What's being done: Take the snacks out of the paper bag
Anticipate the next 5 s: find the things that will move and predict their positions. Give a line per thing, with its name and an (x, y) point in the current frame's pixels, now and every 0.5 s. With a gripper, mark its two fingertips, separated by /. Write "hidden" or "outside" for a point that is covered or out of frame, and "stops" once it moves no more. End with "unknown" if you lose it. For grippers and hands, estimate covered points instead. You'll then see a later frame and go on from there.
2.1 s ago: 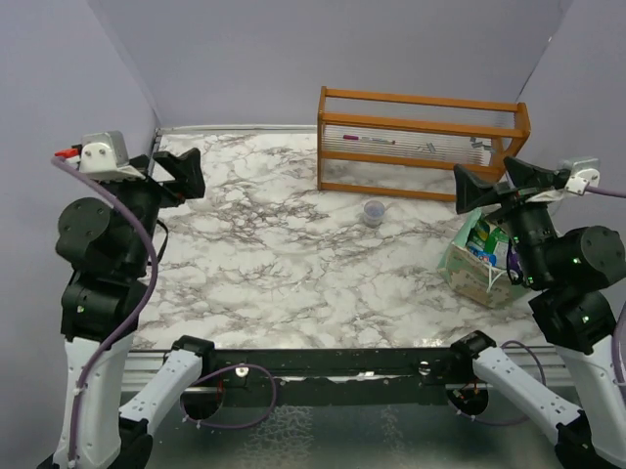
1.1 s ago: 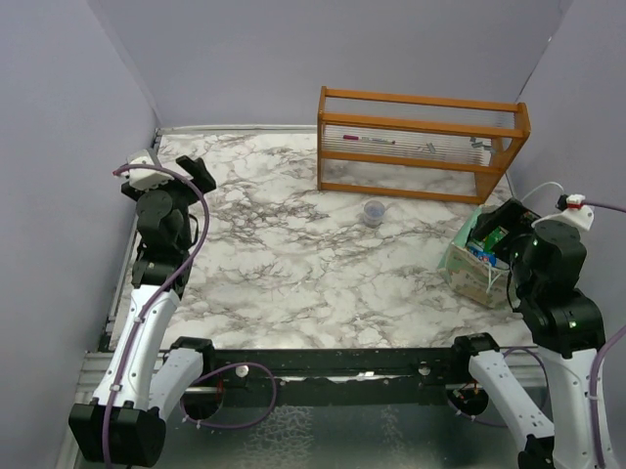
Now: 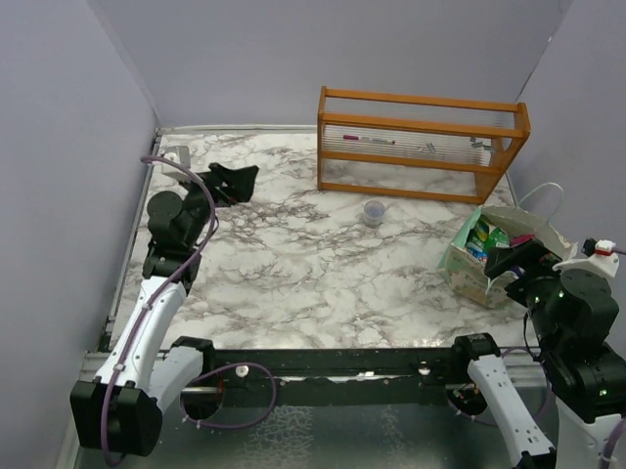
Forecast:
green paper bag: (492, 259) (490, 259) (481, 257) (460, 268) (448, 271) (443, 274) (443, 274) (442, 274) (435, 275) (425, 279) (421, 282)
green snack packet: (488, 236) (487, 235) (482, 231) (462, 231) hidden (439, 256) (439, 257) (438, 258) (430, 261) (422, 267) (419, 267)
purple snack packet: (518, 250) (518, 250) hidden hidden (460, 277) (457, 280) (457, 279) (456, 280) (449, 285) (438, 291) (433, 294)
blue snack packet: (480, 255) (478, 254) (465, 246) hidden hidden (416, 258) (416, 258) (414, 259) (406, 264) (394, 272) (390, 279)
robot's left gripper: (229, 168)/(256, 166) (276, 213)/(293, 215) (279, 227)/(295, 225) (279, 224)/(294, 221) (311, 240)/(326, 236) (361, 257)/(383, 263) (363, 258)/(393, 265) (349, 264)/(379, 271) (364, 259)/(395, 265) (365, 270)/(387, 272) (374, 251)/(403, 261)
robot's right gripper: (495, 247)/(528, 271) (483, 264)/(495, 278) (447, 258)/(447, 258) (413, 252)/(414, 252) (399, 248)/(403, 248) (421, 259)/(443, 242) (499, 221)/(539, 227) (456, 226)/(477, 225) (455, 220)/(456, 220) (440, 229)/(441, 229) (435, 232)/(436, 232)

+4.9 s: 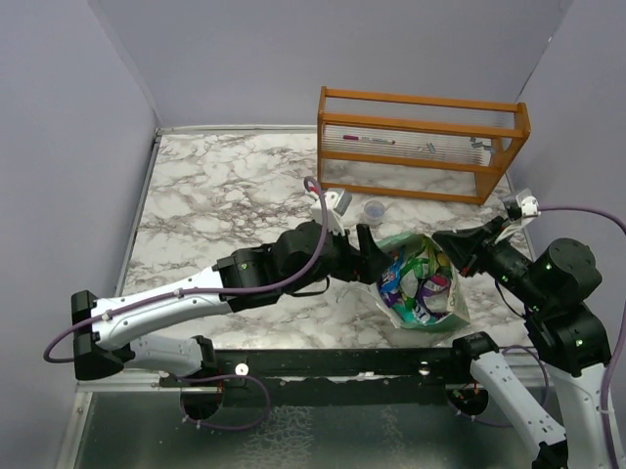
green snack packet: (418, 268) (423, 266) (426, 264) (418, 261) (396, 255) (334, 238) hidden (224, 172) (190, 177) hidden (183, 198)
blue snack packet: (390, 278) (391, 284) hidden hidden hidden (404, 262) stops
robot's left gripper: (363, 254)/(392, 262) (389, 264)/(420, 279) (406, 271)/(421, 279) (406, 269)/(408, 270) (383, 256)/(385, 257) (321, 241)/(323, 241) (272, 244)/(274, 244) (233, 179)/(235, 180) (197, 180)/(198, 181) (184, 187)/(203, 192) (249, 162)/(280, 166)
robot's right gripper: (435, 233)/(435, 232) (436, 232)/(437, 232) (437, 233)/(438, 233) (439, 234)/(440, 233) (442, 238)/(442, 237) stops

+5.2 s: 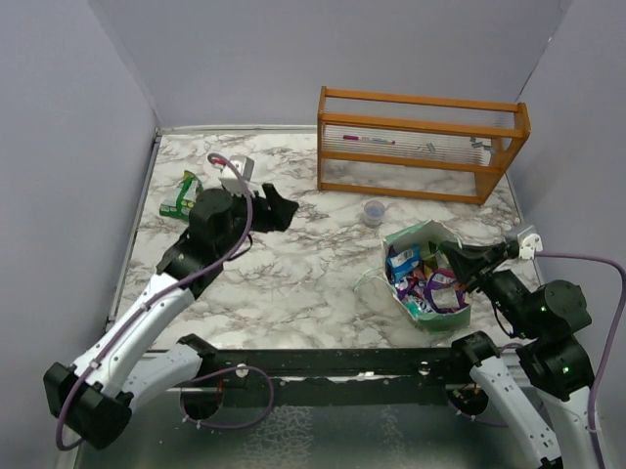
green paper bag: (428, 277) (414, 281) (403, 290) (406, 289) stops
purple snack packet: (445, 290) (424, 287) (402, 285) (407, 289) hidden hidden hidden hidden hidden (394, 267) (327, 260)
blue snack packet: (404, 262) (391, 268) (377, 273) (383, 270) (392, 265) (394, 265) hidden hidden hidden hidden (389, 267)
yellow-green candy packet: (436, 259) hidden hidden hidden hidden hidden hidden hidden hidden hidden (415, 263)
robot's left gripper: (275, 201)/(299, 204) (294, 234)/(315, 238) (316, 256)/(331, 262) (381, 295)/(401, 309) (397, 280)/(424, 296) (397, 280)/(416, 292) (399, 280)/(423, 296) (418, 275)/(440, 290) (420, 282)/(420, 282) (394, 259)/(394, 259) (305, 236)/(305, 236)
robot's right gripper: (442, 242)/(443, 242) (401, 240)/(401, 239) (385, 249)/(385, 249) (395, 274)/(395, 273) (399, 273)/(399, 273) (402, 270)/(402, 269) stops

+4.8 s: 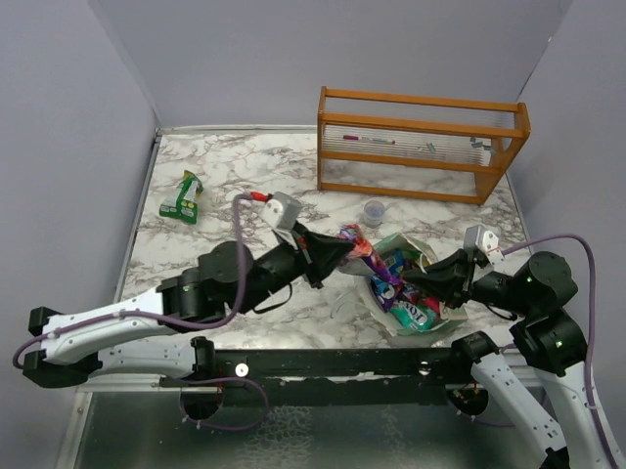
purple snack packet: (367, 256) (265, 267) (261, 261) (215, 242) (175, 253) stops
robot's left gripper: (352, 242)/(352, 242) (261, 254)/(261, 254) (247, 244)/(247, 244) (200, 220)/(200, 220) (168, 228)/(168, 228) (166, 219)/(174, 212) (203, 226)/(224, 214) (275, 243)/(293, 240) (358, 272)/(374, 281) (378, 280)/(384, 284) (360, 279)/(375, 286)

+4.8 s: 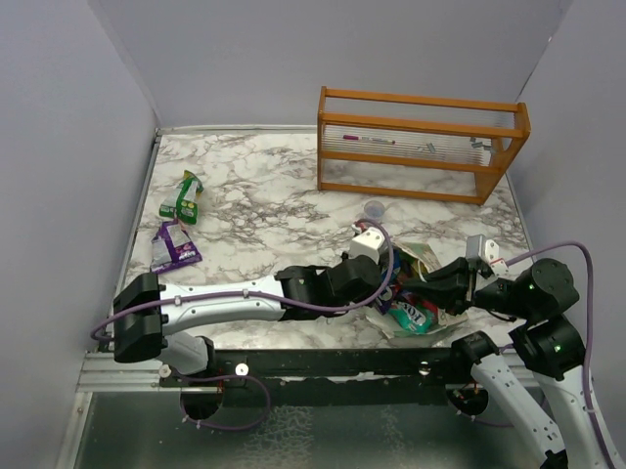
blue snack packet: (386, 270) hidden hidden hidden (385, 267) (354, 248) (300, 251) hidden hidden (204, 241) (205, 244)
robot's left gripper: (371, 281)/(379, 285) (360, 275)/(379, 283) (362, 273)/(378, 280) (371, 280)/(372, 280) (374, 270)/(374, 270) (337, 255)/(337, 255) (279, 264)/(280, 264) (245, 244)/(246, 244) (204, 235)/(205, 234) (203, 243)/(203, 242) (196, 237)/(213, 233)

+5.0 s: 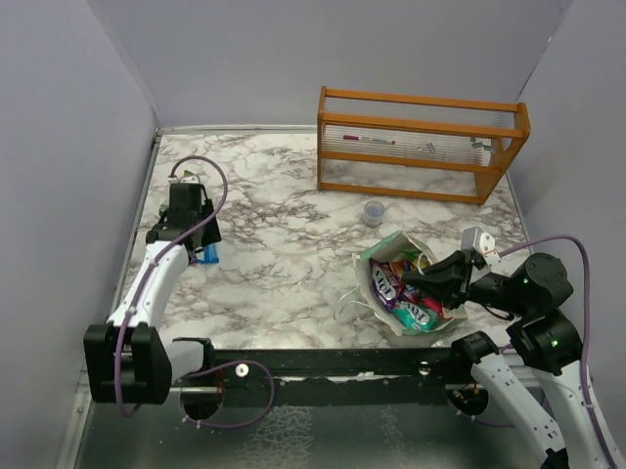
green paper bag: (405, 285) (405, 285) (405, 285) (400, 292) (398, 298) (398, 302) (397, 306) (396, 308) (402, 295) (414, 280) (417, 285)
yellow-green candy packet: (411, 264) (411, 264) (409, 265) (400, 269) (393, 272) hidden hidden hidden (413, 269) (412, 266) (379, 246)
robot's left gripper: (196, 237)/(213, 233) (232, 229)/(253, 231) (267, 252)/(285, 253) (296, 249)/(307, 253) (350, 300)/(362, 311) (387, 308)/(394, 311) (395, 294)/(408, 293) (390, 291)/(409, 283) (394, 269)/(394, 268) (416, 253)/(416, 253) (402, 235)/(402, 235)
robot's right gripper: (402, 276)/(402, 276) (402, 276)/(402, 275) (387, 293)/(386, 292) (387, 288)/(387, 288) (384, 282)/(383, 281) (388, 282)/(388, 281) (391, 284)/(391, 283) (393, 283)/(393, 282) (406, 247)/(406, 247) (462, 207)/(463, 206) (439, 213)/(439, 212)

